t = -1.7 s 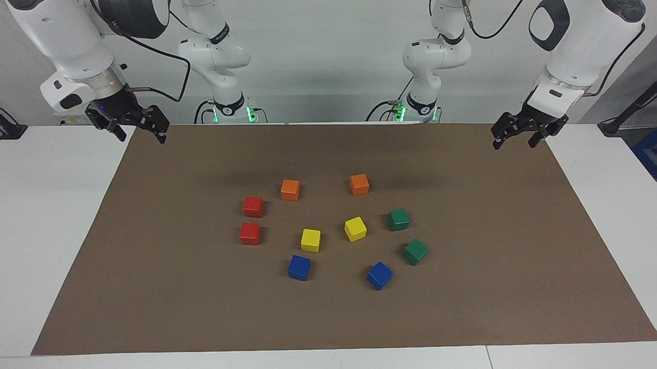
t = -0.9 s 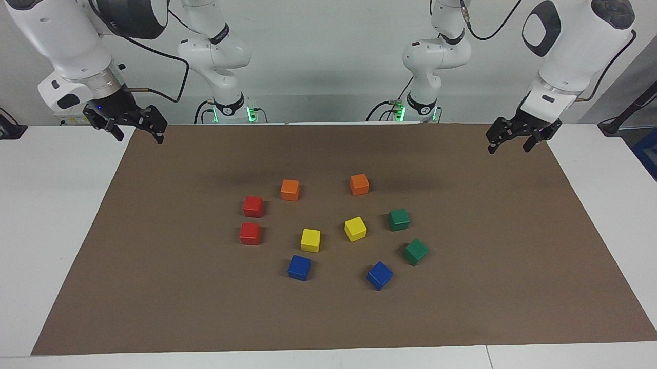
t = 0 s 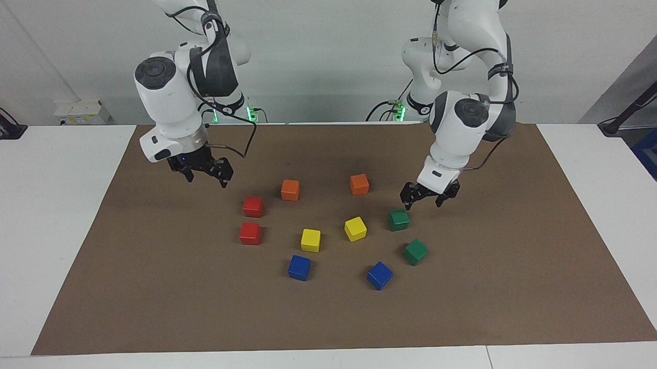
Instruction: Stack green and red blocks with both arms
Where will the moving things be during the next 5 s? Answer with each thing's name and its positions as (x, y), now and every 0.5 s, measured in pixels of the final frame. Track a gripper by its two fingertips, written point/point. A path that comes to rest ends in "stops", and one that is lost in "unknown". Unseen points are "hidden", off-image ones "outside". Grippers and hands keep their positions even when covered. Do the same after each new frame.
red cube: (253, 207) (253, 207) (253, 207) (253, 207) (253, 207) (253, 207) (250, 208) (237, 206) (192, 209) (164, 213) (172, 217)
green cube: (398, 219) (398, 219) (398, 219) (398, 221) (402, 221) (457, 214) (513, 208) (518, 214) stops
robot's left gripper: (409, 208)/(437, 205) (387, 224)/(413, 219) (386, 225)/(411, 220) (387, 226)/(406, 222) (388, 226)/(402, 223) (445, 216)/(460, 213) (511, 208)/(526, 206) (509, 218)/(524, 217) (508, 219)/(523, 219) (506, 217)/(530, 217) (503, 213)/(531, 210)
robot's right gripper: (192, 180)/(223, 185) (219, 189)/(247, 197) (231, 196)/(258, 203) (237, 202)/(264, 208) (239, 205)/(265, 211) (242, 203)/(267, 209) (240, 204)/(261, 208) (230, 204)/(246, 207) (157, 204)/(176, 204) (158, 214)/(175, 214) (165, 217)/(182, 217)

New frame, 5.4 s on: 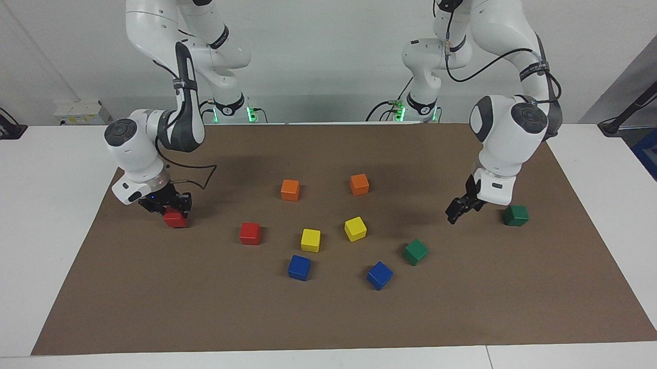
green cube: (416, 251) (416, 251) (416, 251) (416, 251) (415, 251) (415, 252) (415, 253) (417, 253) (441, 243) (509, 214) (532, 207)
robot's left gripper: (452, 222)/(475, 210) (421, 246)/(437, 226) (427, 264)/(437, 241) (425, 268)/(435, 246) (412, 271)/(424, 250) (415, 268)/(429, 249) (411, 266)/(423, 249) (412, 264)/(420, 252) (429, 259)/(439, 248) (501, 216)/(517, 213) (519, 213)/(536, 214)
robot's right gripper: (168, 217)/(184, 216) (169, 217)/(186, 217) (170, 218)/(186, 218) (167, 218)/(188, 218) (155, 214)/(185, 213) (188, 210)/(218, 211) (217, 210)/(245, 216) (226, 217)/(255, 221) (230, 220)/(259, 223) (233, 226)/(261, 229) (237, 230)/(265, 232)

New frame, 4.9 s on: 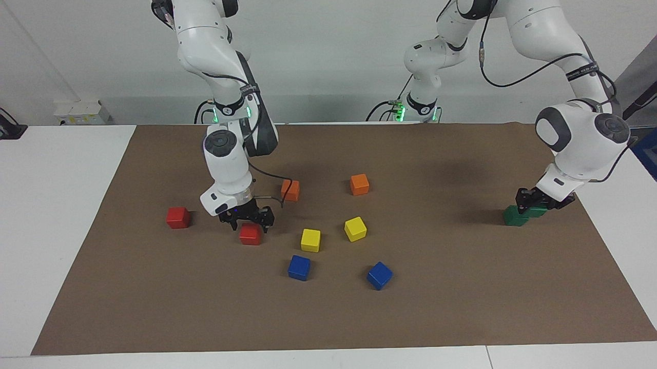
red cube: (249, 234) (249, 235) (239, 232) (198, 220) (175, 219) (170, 215) stops
robot's left gripper: (522, 212)/(540, 213) (518, 213)/(535, 213) (514, 214)/(531, 214) (513, 214)/(530, 215) (514, 214)/(531, 215) (513, 214)/(533, 216) (511, 212)/(541, 215) (528, 203)/(559, 206) (523, 183)/(555, 181) (521, 157)/(553, 155) (498, 155)/(530, 152)
robot's right gripper: (236, 229)/(264, 231) (242, 233)/(260, 235) (236, 231)/(253, 232) (183, 215)/(201, 215) (169, 219)/(187, 218) (162, 214)/(180, 214) stops

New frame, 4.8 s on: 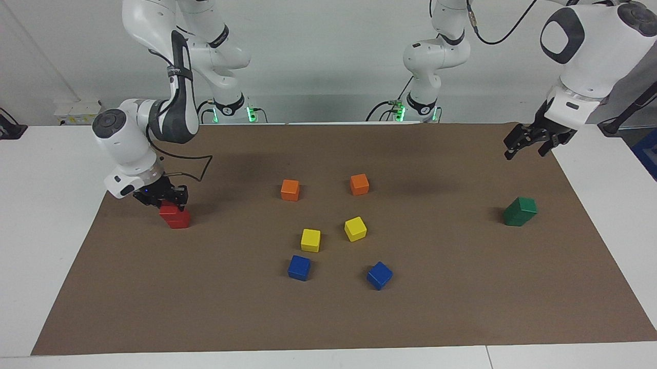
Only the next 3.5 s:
robot's left gripper: (510, 157)/(541, 153) (499, 149)/(531, 146) stops
robot's right gripper: (164, 210)/(181, 209) (164, 210)/(181, 209) (156, 208)/(186, 207) (150, 201)/(182, 200) (139, 155)/(175, 154) (129, 140)/(166, 138) stops

